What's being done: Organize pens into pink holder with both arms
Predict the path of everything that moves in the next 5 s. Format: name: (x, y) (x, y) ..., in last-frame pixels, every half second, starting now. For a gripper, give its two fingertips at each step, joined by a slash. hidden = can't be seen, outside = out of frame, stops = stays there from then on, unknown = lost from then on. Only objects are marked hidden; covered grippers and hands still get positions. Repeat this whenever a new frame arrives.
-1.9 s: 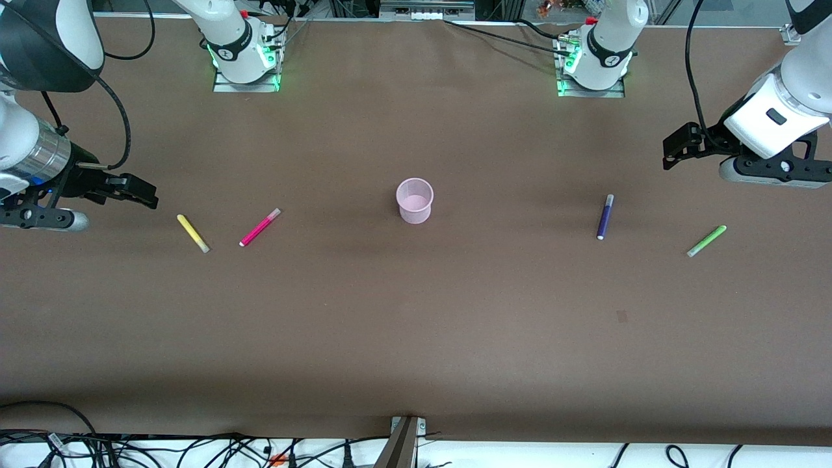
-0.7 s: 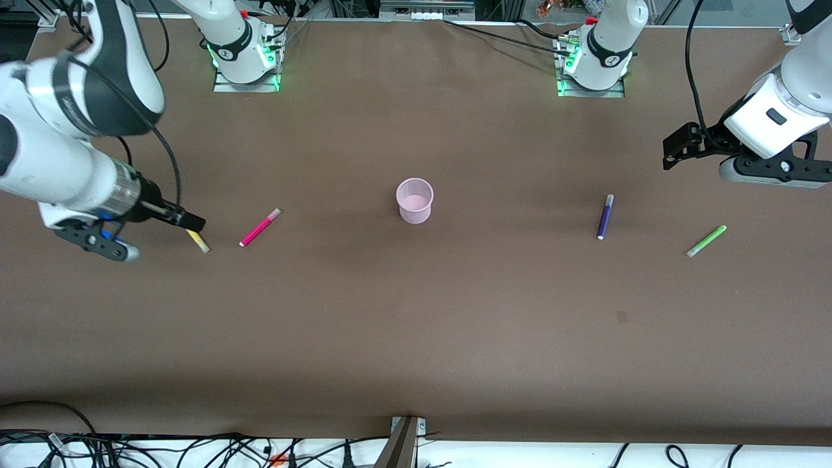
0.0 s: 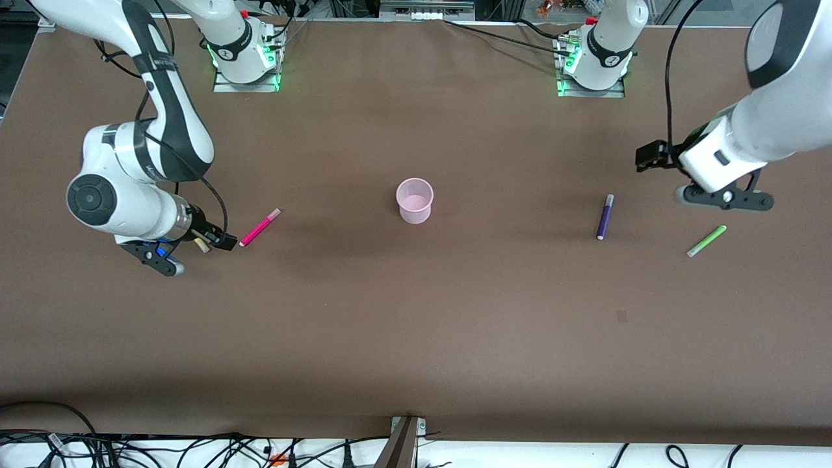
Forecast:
pink pen: (260, 227) (260, 227) (260, 227) (260, 227) (260, 227) (260, 227) (285, 227) (311, 226) (344, 220) (385, 210) (401, 200)
robot's left gripper: (639, 166)/(687, 172) (620, 202)/(664, 208) (606, 217)/(647, 224) (597, 218)/(636, 225) (590, 219)/(628, 226) (584, 220)/(620, 228) (587, 231)/(618, 240) (597, 237)/(605, 239) (598, 237)/(605, 239) (603, 236)/(610, 238) (612, 238)/(618, 240)
robot's right gripper: (202, 221)/(232, 241) (221, 223)/(247, 243) (230, 222)/(253, 241) (239, 225)/(260, 242) (244, 228)/(257, 239) (247, 230)/(255, 237) (248, 234)/(252, 238) (285, 224)/(289, 230) (332, 230)/(336, 236) (374, 215)/(378, 221) (384, 199)/(387, 204)

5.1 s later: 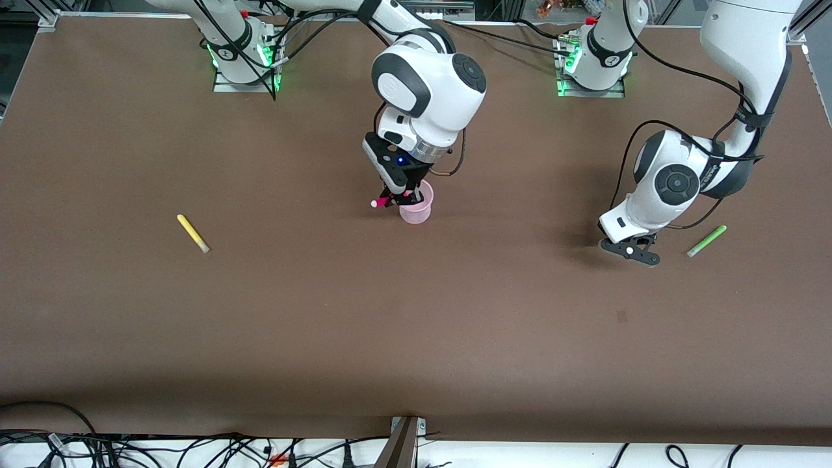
purple pen: hidden (629, 217) (632, 215) (629, 206) (615, 202) (600, 206) (560, 208) (501, 209) (452, 201) (417, 189) (413, 192)
robot's left gripper: (612, 238)/(619, 241) (617, 239)/(623, 242) (620, 239)/(627, 242) (621, 231)/(628, 234) (595, 225)/(601, 230) (583, 225)/(587, 231) (542, 218)/(543, 225) (484, 200)/(483, 208) (423, 203)/(422, 212) (398, 183)/(397, 191) (401, 177)/(400, 192)
robot's right gripper: (384, 199)/(387, 205) (385, 203)/(389, 209) (397, 195)/(400, 201) (395, 194)/(398, 200) (388, 190)/(397, 204) (355, 173)/(379, 206) (236, 183)/(276, 211) (135, 197)/(187, 203) (121, 218)/(169, 217) (101, 231)/(151, 232) (95, 234)/(145, 236)

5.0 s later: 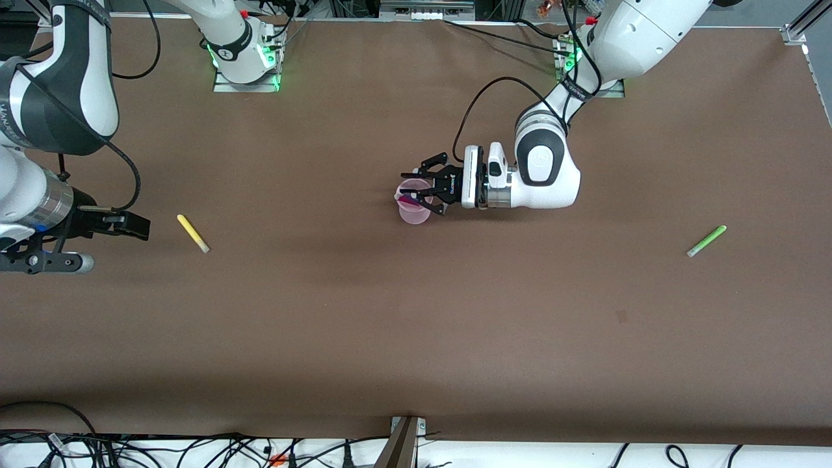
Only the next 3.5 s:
robot's left gripper: (401, 177)/(400, 191) (407, 165)/(405, 204) (417, 172)/(417, 212) (457, 190)/(459, 231) (504, 190)/(512, 231) (566, 181)/(588, 219) (618, 193)/(658, 225) (651, 189)/(707, 202)

